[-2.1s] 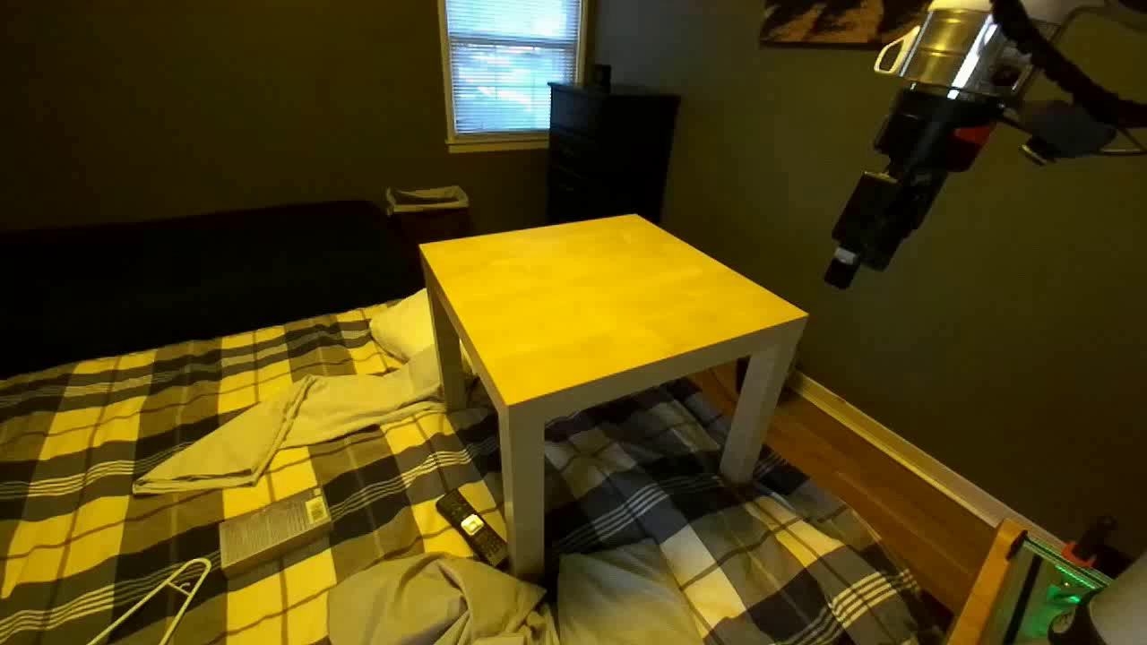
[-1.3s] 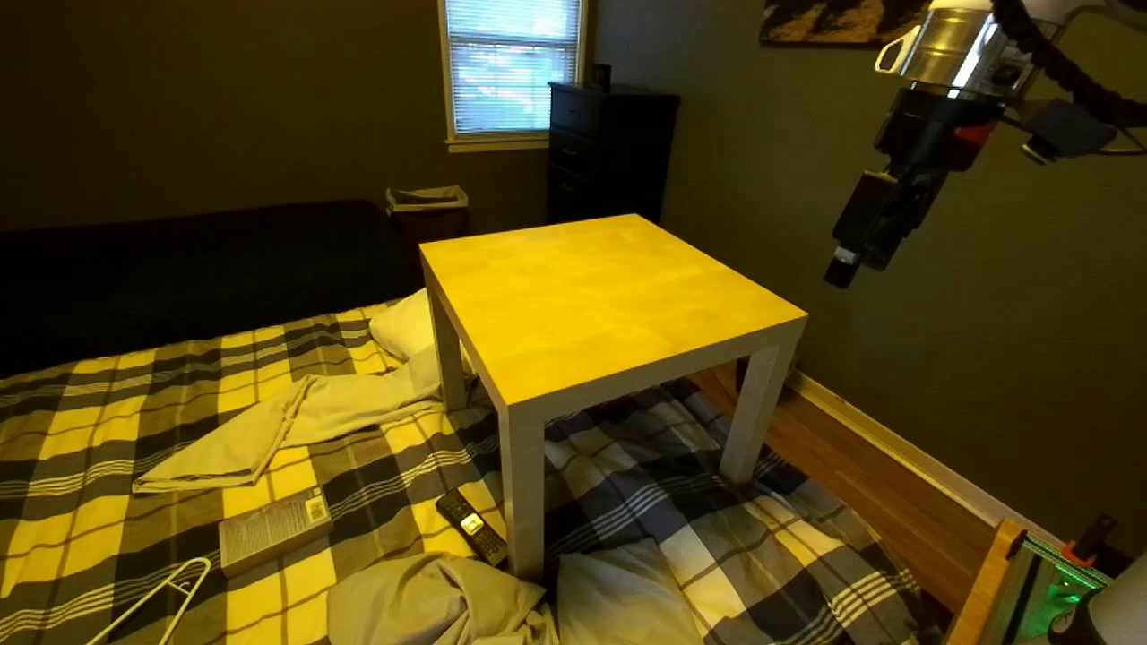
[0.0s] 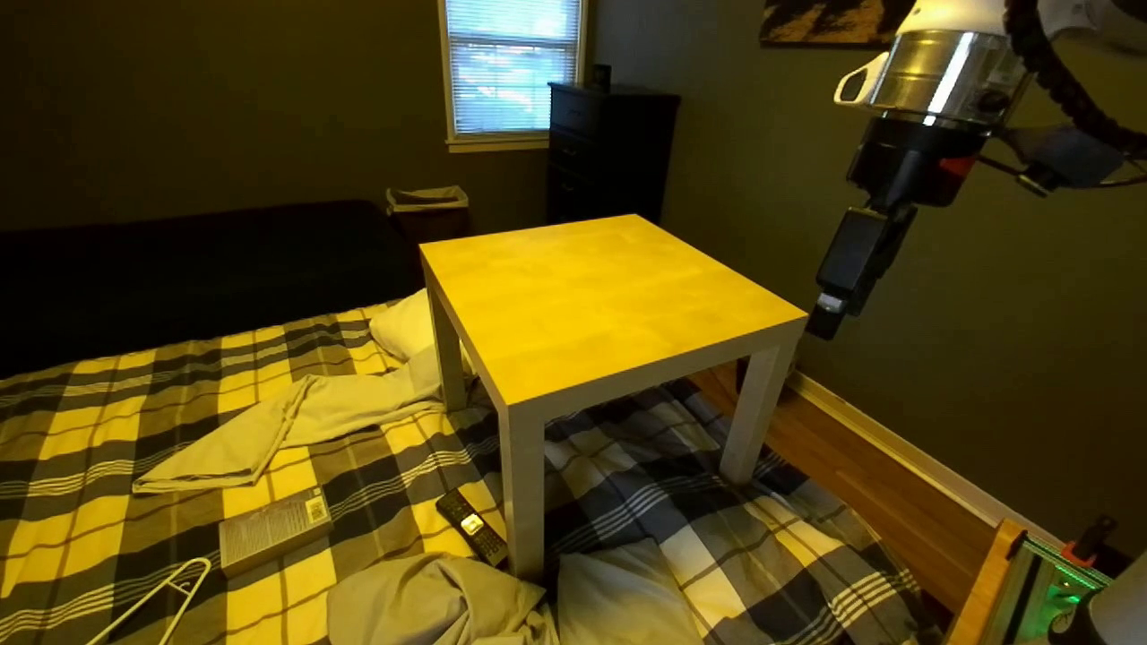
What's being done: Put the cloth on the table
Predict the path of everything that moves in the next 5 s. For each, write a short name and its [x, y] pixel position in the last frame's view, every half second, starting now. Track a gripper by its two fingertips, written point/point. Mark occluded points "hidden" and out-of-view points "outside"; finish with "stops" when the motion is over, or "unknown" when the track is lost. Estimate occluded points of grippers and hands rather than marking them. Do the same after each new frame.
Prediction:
gripper: [844, 312]/[818, 335] [767, 367]/[758, 409] [648, 452]/[653, 526] [578, 507]/[576, 591] [581, 488]/[571, 555] [575, 490]/[564, 557] [570, 537]/[567, 612] [541, 556]/[542, 632] [507, 591]/outside [500, 606]/outside [492, 636]/outside

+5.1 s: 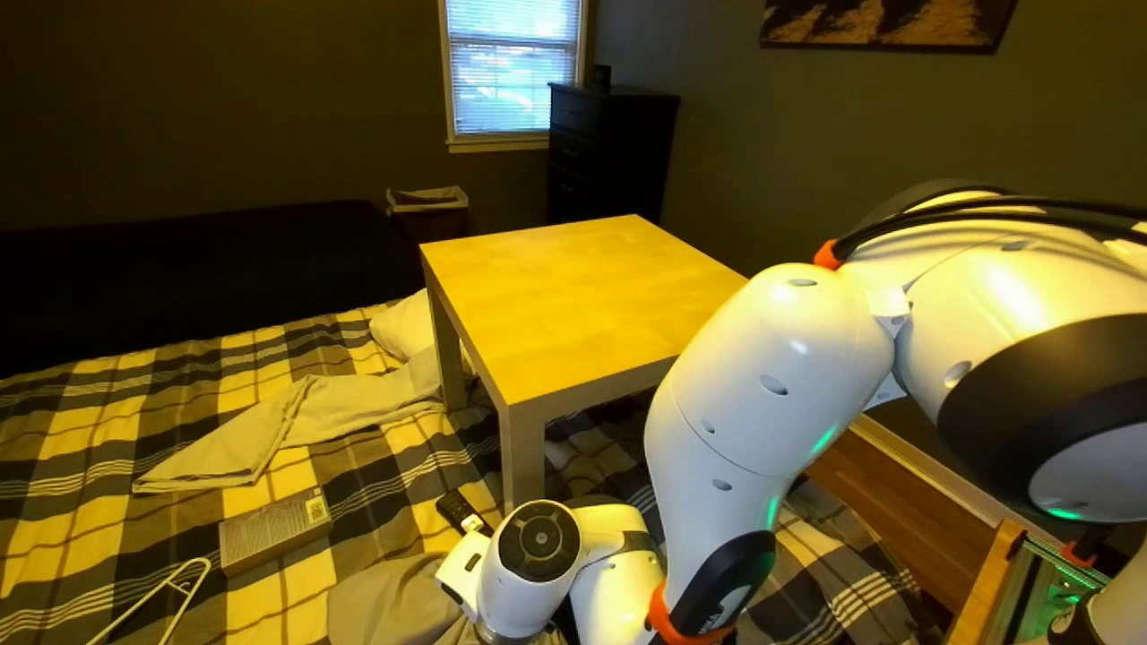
grey cloth: [444, 613] [441, 613] [439, 598] [431, 557] [423, 518] [425, 500] [415, 444] [426, 341] [447, 233] [463, 242] [484, 262]
gripper: [489, 642]/outside [473, 625]/[473, 626] [460, 504]/[459, 505] [430, 408]/[430, 408] [410, 348]/[409, 349] [409, 338]/[409, 338] [375, 201]/[375, 202] [402, 62]/[402, 62] outside outside [619, 46]/[618, 46]

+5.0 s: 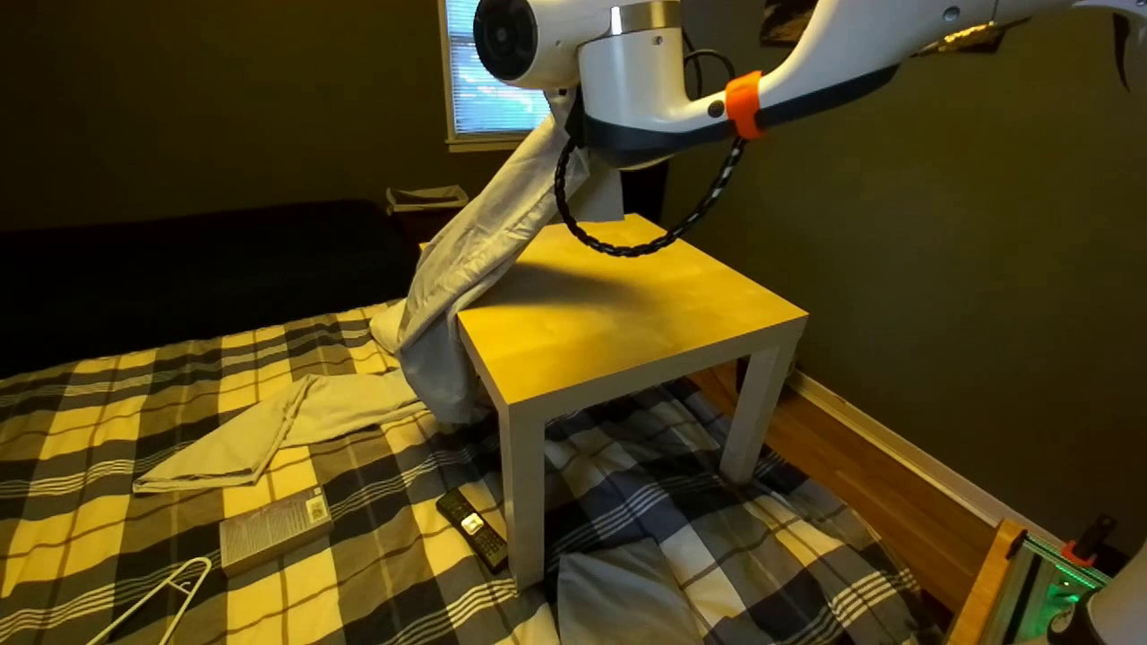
grey cloth: [484, 262] [489, 260] [509, 267] [536, 277] [559, 278] [567, 280] [561, 290] stops
gripper: [619, 46]/[618, 46] [627, 48]/[627, 48] [710, 73]/[710, 73] [760, 97]/[760, 98] [779, 105]/[779, 106] [785, 100]/[780, 106] [780, 44]/[758, 81] [753, 24]/[720, 80] [734, 46]/[699, 98] [706, 79]/[674, 125] [692, 107]/[661, 139]

